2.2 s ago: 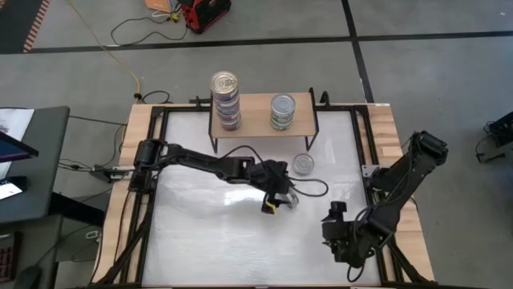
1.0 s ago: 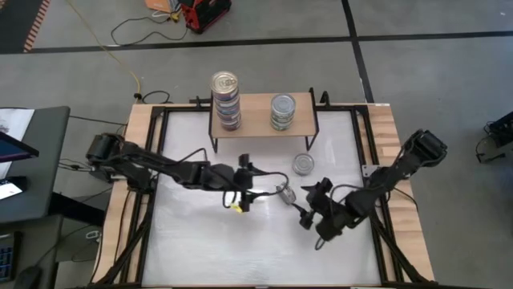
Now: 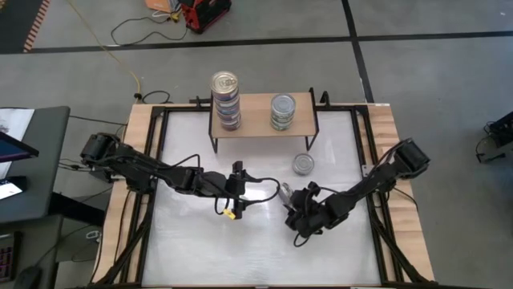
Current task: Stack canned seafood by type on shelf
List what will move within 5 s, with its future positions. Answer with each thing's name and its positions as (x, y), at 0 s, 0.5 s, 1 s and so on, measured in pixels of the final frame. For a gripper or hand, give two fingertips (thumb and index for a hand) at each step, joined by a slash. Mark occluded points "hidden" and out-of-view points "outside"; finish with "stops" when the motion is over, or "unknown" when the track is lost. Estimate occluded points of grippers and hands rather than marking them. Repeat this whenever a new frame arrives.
silver can with green label: (288, 193) (289, 190) (296, 162) (299, 126) (293, 103) (289, 96) (289, 98) (289, 99) (288, 101) stops
robot's left gripper: (262, 183)/(262, 201) (262, 187)/(261, 205) (275, 198)/(272, 215) (271, 174)/(270, 190) (270, 176)/(268, 193) stops
robot's right gripper: (283, 204)/(291, 193) (288, 199)/(292, 192) (301, 170)/(303, 162) (304, 135)/(305, 129) (299, 107)/(299, 105) (294, 99)/(294, 99) (291, 103)/(292, 104) (292, 106)/(293, 107) (294, 102)/(296, 104) (292, 104)/(296, 105) (296, 104)/(300, 104)

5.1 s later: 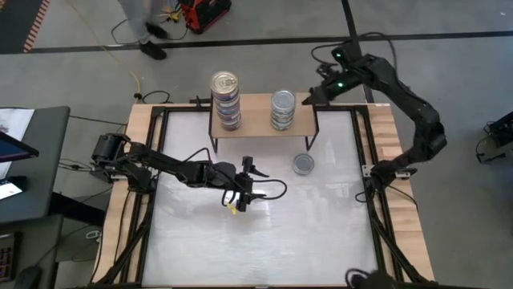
silver can with green label: (303, 164) (303, 164) (303, 164) (303, 164) (302, 164) (292, 178) (290, 183) (291, 183) (290, 184) (284, 200) (280, 213)
robot's left gripper: (269, 178)/(266, 195) (268, 172)/(267, 189) (264, 180)/(264, 197) (263, 179)/(265, 196) (263, 181)/(264, 198) (257, 179)/(260, 195) (256, 187)/(259, 203) (255, 194)/(258, 210) stops
robot's right gripper: (301, 105)/(306, 102) (309, 147)/(314, 138) (309, 172)/(316, 160) (307, 169)/(314, 159) (304, 169)/(312, 159) (284, 190)/(289, 179) (284, 185)/(290, 173) (289, 186)/(295, 174) (288, 187)/(295, 176) (282, 198)/(287, 185) (275, 207)/(279, 192)

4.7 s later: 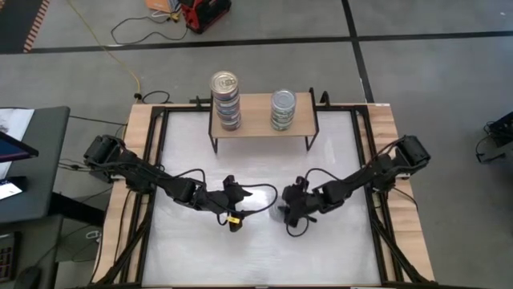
robot's left gripper: (253, 196)/(256, 212) (258, 199)/(262, 214) (271, 195)/(277, 207) (274, 200)/(279, 210) (269, 212)/(269, 212) (267, 206)/(267, 206) (267, 204)/(267, 204) (265, 197)/(266, 203) (268, 195)/(266, 208) (260, 190)/(259, 204) (249, 185)/(249, 200)
robot's right gripper: (279, 209)/(284, 196) (286, 201)/(291, 187) (301, 207)/(307, 193) (303, 211)/(308, 197) (302, 219)/(305, 204) (291, 231)/(289, 216) (286, 223)/(286, 208) (285, 221)/(288, 206) (281, 222)/(287, 208) (277, 224)/(284, 210) (278, 218)/(287, 205)

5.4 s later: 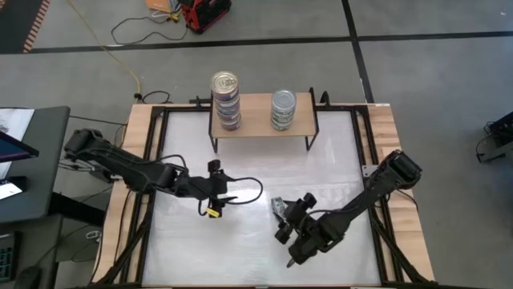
silver can with green label: (279, 209) (278, 209) (282, 212) (290, 198) (294, 155) (294, 114) (291, 98) (287, 92) stops
robot's left gripper: (237, 182)/(237, 197) (234, 183)/(234, 198) (233, 184)/(233, 199) (242, 184)/(240, 200) (247, 187)/(243, 202) (247, 180)/(244, 195) (248, 173)/(246, 188) (246, 175)/(243, 189) (246, 175)/(243, 189) (245, 173)/(243, 187) (237, 161)/(236, 178)
robot's right gripper: (274, 212)/(284, 200) (273, 211)/(284, 201) (278, 215)/(284, 208) (290, 203)/(295, 196) (289, 160)/(292, 152) (292, 116)/(294, 111) (289, 96)/(292, 95) (284, 90)/(287, 89) (282, 93)/(285, 93) (287, 88)/(291, 88) (303, 79)/(308, 76)

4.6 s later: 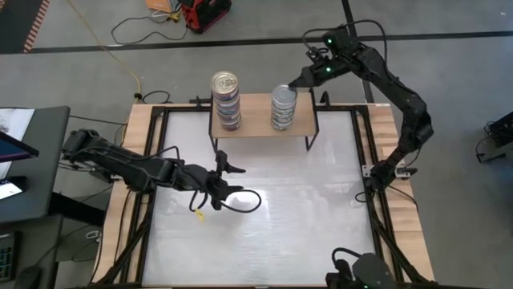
robot's left gripper: (245, 172)/(243, 186) (231, 158)/(231, 175) (226, 171)/(225, 187) (207, 159)/(206, 173) (202, 159)/(203, 173) (201, 168)/(199, 182) (204, 173)/(202, 187) (203, 180)/(200, 193) (203, 181)/(199, 194) (203, 173)/(202, 187) (203, 174)/(202, 187)
robot's right gripper: (288, 86)/(292, 86) (312, 80)/(317, 75) (323, 115)/(326, 107) (322, 143)/(324, 133) (338, 145)/(340, 135) (338, 146)/(340, 138) (329, 155)/(331, 148) (325, 163)/(326, 156) (324, 167)/(325, 160) stops

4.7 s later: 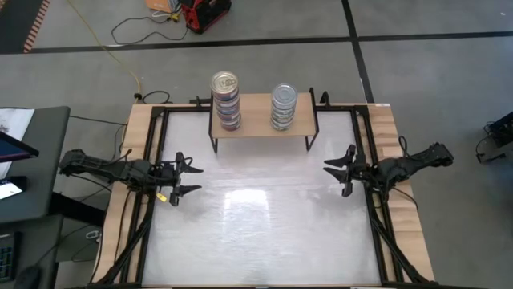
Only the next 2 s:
hand on the left: outside outside (2, 286)/(13, 271) (7, 286)/(21, 267) (11, 286)/(26, 267)

